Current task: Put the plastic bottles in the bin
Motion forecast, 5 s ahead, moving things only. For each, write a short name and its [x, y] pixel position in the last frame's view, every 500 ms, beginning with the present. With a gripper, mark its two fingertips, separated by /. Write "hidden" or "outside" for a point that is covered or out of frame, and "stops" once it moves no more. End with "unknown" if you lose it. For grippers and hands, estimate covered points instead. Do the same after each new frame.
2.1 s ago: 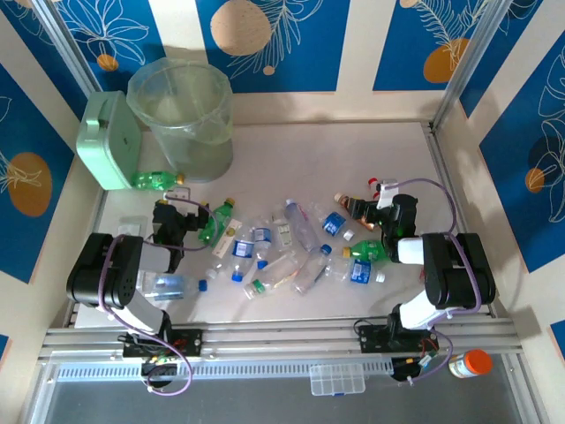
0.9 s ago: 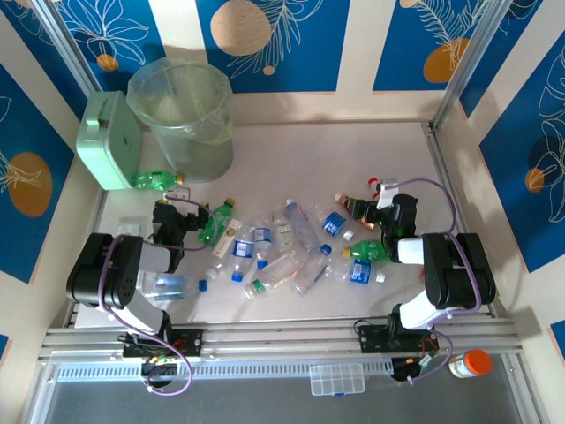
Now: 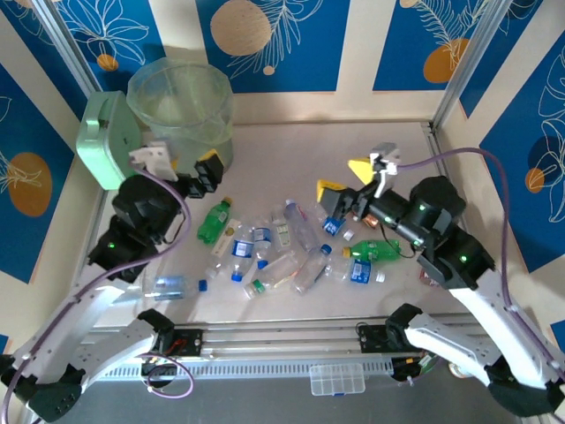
clear bottle with blue cap and label: [174, 286] [174, 286] [174, 286] [174, 286] [170, 279] [177, 224] [191, 138] [180, 87] [173, 106] [177, 113] [188, 141]
robot's left gripper: [178, 154]/[213, 152] [153, 255]/[169, 222] [166, 294]/[179, 262] [173, 307]/[183, 277] [175, 292]/[180, 277] [174, 229]/[184, 216] [204, 109]/[216, 103] [184, 94]/[191, 80] [192, 124]/[197, 110] [193, 128]/[200, 106] [193, 102]/[206, 84]
robot's right gripper: [319, 180]/[349, 163] [348, 210]/[374, 225] [341, 221]/[366, 238] [335, 221]/[360, 238] [339, 217]/[362, 233] [331, 204]/[358, 213] [325, 199]/[351, 201] [336, 202]/[362, 204] [334, 206]/[361, 209] [335, 206]/[361, 209] [332, 202]/[359, 200]

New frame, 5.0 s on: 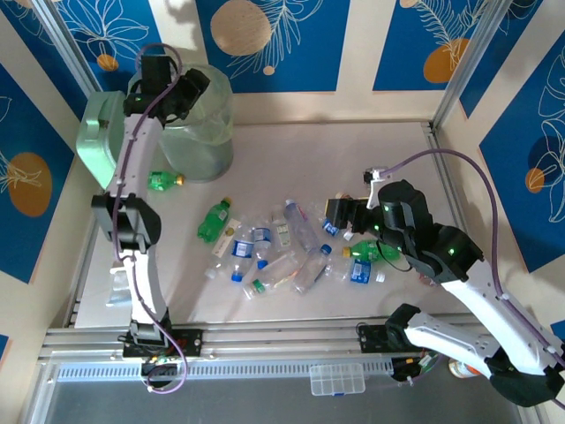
blue-label water bottle with white cap: [354, 271] [354, 271] [354, 271] [354, 271] [354, 271] [353, 270] [351, 269] [354, 263] [341, 266] [339, 269] [338, 257]
clear bottle with blue cap: [311, 270] [311, 270] [311, 270] [311, 270] [310, 271] [305, 277] [300, 282] stops
robot's left gripper: [193, 103]/[206, 84] [215, 117]/[242, 120] [239, 201]/[262, 212] [237, 219]/[260, 227] [238, 218]/[261, 224] [239, 215]/[262, 221] stops
robot's right gripper: [332, 202]/[359, 200] [321, 210]/[349, 201] [315, 244]/[339, 234] [328, 257]/[357, 259] [356, 260]/[377, 289] [353, 256]/[362, 285] [353, 262]/[360, 282] [354, 253]/[365, 271] [331, 260]/[351, 261] [331, 261]/[352, 266] [341, 260]/[361, 273]

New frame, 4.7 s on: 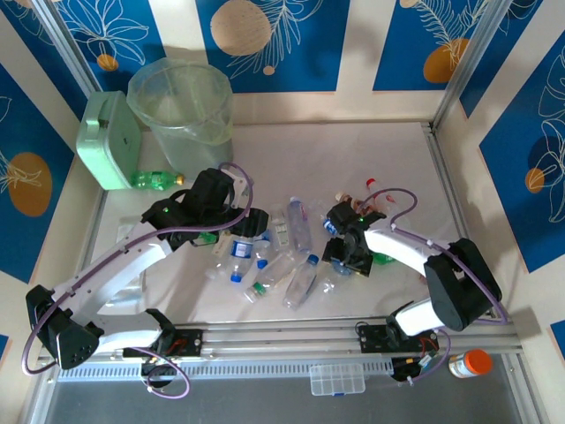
blue-label water bottle with white cap: [339, 269] [337, 249] [335, 230] [325, 215] [315, 208] [310, 206] [302, 189] [271, 134] [212, 58] [179, 60] [176, 79]
green bottle with yellow cap: [378, 253] [382, 250] [387, 247] stops
robot's left gripper: [240, 213]/[263, 219] [242, 213]/[265, 218] [257, 214]/[277, 219] [300, 214]/[300, 220] [312, 221]/[310, 227] [315, 221]/[312, 226] [314, 219]/[313, 224] [276, 136]/[291, 140] [211, 66]/[229, 66] [178, 70]/[193, 66] [185, 92]/[199, 88]
robot's right gripper: [333, 261]/[358, 270] [344, 260]/[360, 271] [334, 230]/[350, 236] [316, 203]/[326, 202] [311, 197]/[319, 194] [303, 198]/[311, 195] [315, 193]/[334, 190] [339, 194]/[362, 194] [339, 197]/[365, 198] [332, 201]/[357, 203] [325, 206]/[351, 211]

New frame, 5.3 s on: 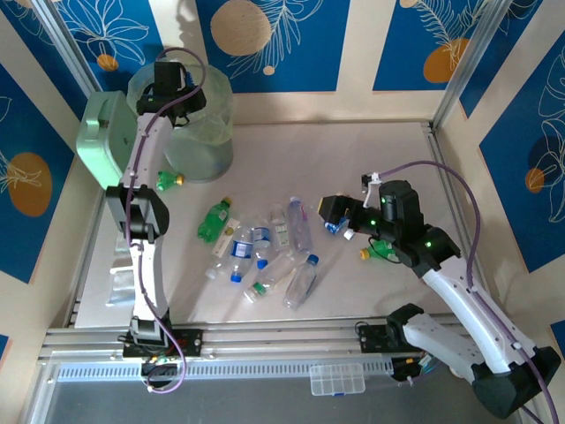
blue-label water bottle with white cap: [177, 88] [180, 107] [183, 126] [188, 139] stops
juice bottle with red label: hidden hidden [433, 264] [433, 264] hidden hidden hidden [433, 264] [428, 259] [421, 250] [414, 242]
green bottle with yellow cap: [388, 246] [388, 246] [388, 246] [388, 246] [388, 246] [388, 246] [388, 246] [388, 246] [386, 246] [381, 245] [376, 244]
robot's left gripper: [186, 103]/[199, 98] [182, 109]/[194, 103] [183, 117]/[202, 105] [183, 102]/[203, 92] [197, 70]/[218, 65] [284, 183]/[305, 185] [276, 210]/[298, 213] [278, 212]/[299, 215] [280, 214]/[300, 217] stops
robot's right gripper: [323, 204]/[348, 210] [318, 202]/[343, 208] [314, 200]/[339, 206] [316, 200]/[340, 205] [327, 214]/[350, 213] [345, 219]/[371, 227] [413, 218]/[436, 247] [425, 230]/[443, 258] [428, 241]/[450, 265] [424, 247]/[436, 261] [412, 241]/[424, 253]

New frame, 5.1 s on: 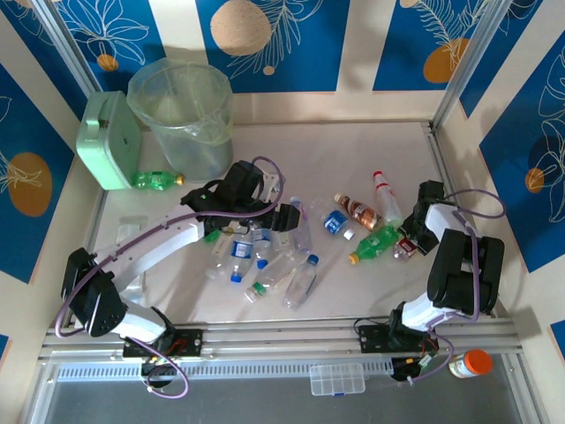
juice bottle with red label: [412, 240] [412, 241] [413, 236] [413, 222] [373, 192] [344, 187] [330, 190] [326, 192] [306, 163] [257, 94] [224, 91]
robot's left gripper: [277, 216]/[297, 219] [274, 212]/[294, 215] [273, 211]/[293, 214] [272, 210]/[292, 213] [272, 200]/[292, 203] [314, 200]/[317, 203] [330, 203]/[327, 206] [333, 204]/[331, 206] [320, 183]/[322, 186] [260, 104]/[269, 99] [213, 76]/[219, 64]
robot's right gripper: [409, 237]/[422, 249] [410, 230]/[425, 244] [411, 235]/[423, 246] [416, 212]/[425, 222] [374, 171]/[383, 179] [342, 164]/[345, 169] [321, 172]/[323, 175] [320, 174]/[324, 178] [342, 174]/[357, 174] [344, 180]/[365, 180] [339, 181]/[360, 181]

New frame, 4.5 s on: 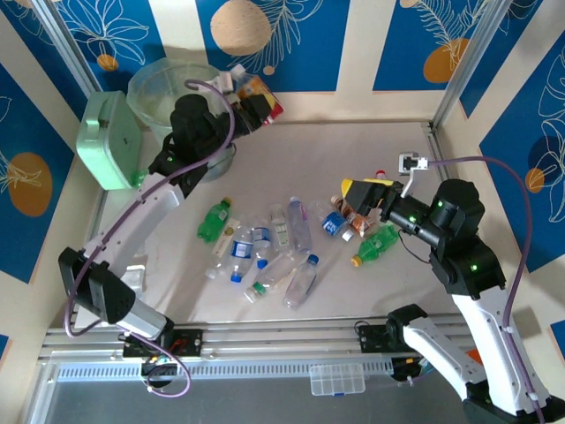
juice bottle with red label: [257, 94] [224, 91] [190, 88] [184, 99] [184, 106] [185, 113] [186, 118] stops
robot's left gripper: [261, 104]/[270, 100] [213, 76]/[219, 64] [200, 94]/[203, 80] [195, 113]/[194, 98] [198, 123]/[196, 109] [197, 125]/[195, 101] [195, 113]/[194, 101] [189, 83]/[189, 78] [218, 102]/[221, 100] [148, 170]/[153, 159] [148, 199]/[150, 182]
robot's right gripper: [344, 180]/[365, 180] [339, 181]/[360, 181] [327, 184]/[347, 184] [318, 183]/[339, 190] [316, 185]/[337, 194] [317, 186]/[338, 195] [317, 184]/[339, 193] [322, 184]/[344, 190] [326, 185]/[349, 188] [329, 196]/[351, 197] [329, 199]/[351, 200]

